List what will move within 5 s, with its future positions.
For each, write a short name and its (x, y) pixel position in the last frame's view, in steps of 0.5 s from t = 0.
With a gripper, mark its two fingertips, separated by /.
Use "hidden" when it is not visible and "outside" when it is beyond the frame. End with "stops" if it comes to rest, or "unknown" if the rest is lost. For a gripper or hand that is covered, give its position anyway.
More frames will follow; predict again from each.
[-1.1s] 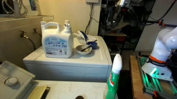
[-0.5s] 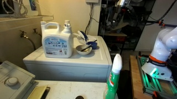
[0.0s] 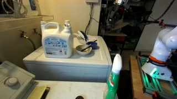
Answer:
gripper: (113, 25)/(110, 24) (102, 26)/(98, 27) (100, 27)/(95, 28) (94, 31)/(90, 32) (87, 42)/(88, 46) (86, 57)/(92, 67) (85, 61)/(91, 72) (82, 58)/(88, 68) (79, 70)/(86, 82) (81, 74)/(84, 88) (82, 87)/outside

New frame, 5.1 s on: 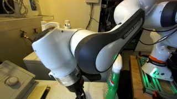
small black scoop: (79, 98) hidden hidden hidden (74, 95) (77, 61) (82, 46) (89, 38) (98, 40) (100, 42) (97, 42)
gripper: (82, 88)/outside (81, 93)/outside (79, 94)/outside (77, 95)/outside (74, 94)/outside (71, 56)/(72, 63) (78, 44)/(79, 52) (89, 34)/(88, 40) (100, 37)/(98, 42) (103, 41)/(100, 44) (100, 39)/(96, 41)

